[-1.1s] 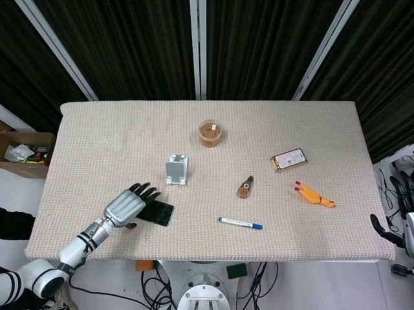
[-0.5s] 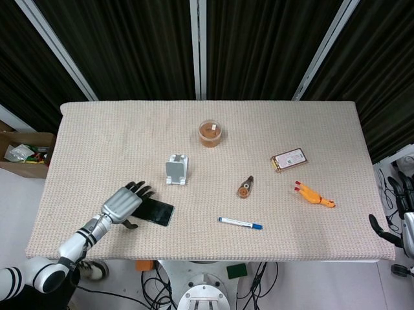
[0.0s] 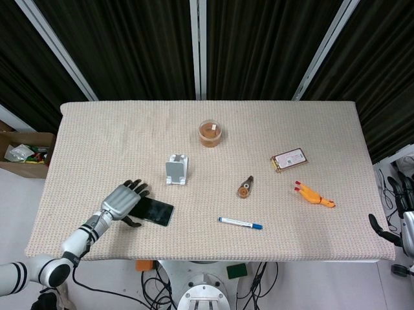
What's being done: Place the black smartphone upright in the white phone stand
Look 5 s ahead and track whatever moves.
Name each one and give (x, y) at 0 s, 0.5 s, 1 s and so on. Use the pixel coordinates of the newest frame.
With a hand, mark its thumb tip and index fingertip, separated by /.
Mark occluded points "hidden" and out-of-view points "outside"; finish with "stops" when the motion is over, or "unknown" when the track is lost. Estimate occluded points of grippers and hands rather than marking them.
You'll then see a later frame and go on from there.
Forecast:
black smartphone: (151, 211) (151, 211) (151, 211) (152, 211) (153, 211) (150, 206) (151, 189) (154, 167) (165, 165) (172, 167) (173, 165)
left robot hand: (141, 225)/(149, 192) (140, 222)/(148, 192) (133, 218)/(148, 193) (132, 216)/(149, 194) (133, 216)/(150, 195) (129, 212)/(147, 190) (129, 190)/(150, 174) (134, 160)/(158, 152) (148, 155)/(173, 152) (158, 156)/(182, 154) (160, 155)/(184, 153)

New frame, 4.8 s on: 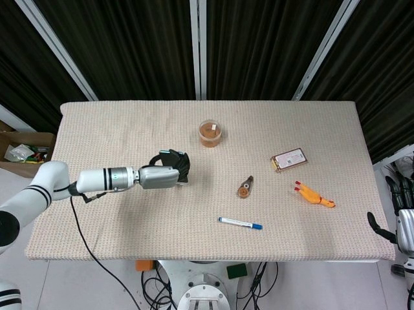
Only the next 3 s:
left robot hand: (160, 156)/(184, 154) (160, 154)/(184, 152) (160, 155)/(184, 152) (160, 155)/(188, 154) (154, 155)/(186, 151) (134, 166)/(148, 141) (118, 183)/(107, 138)

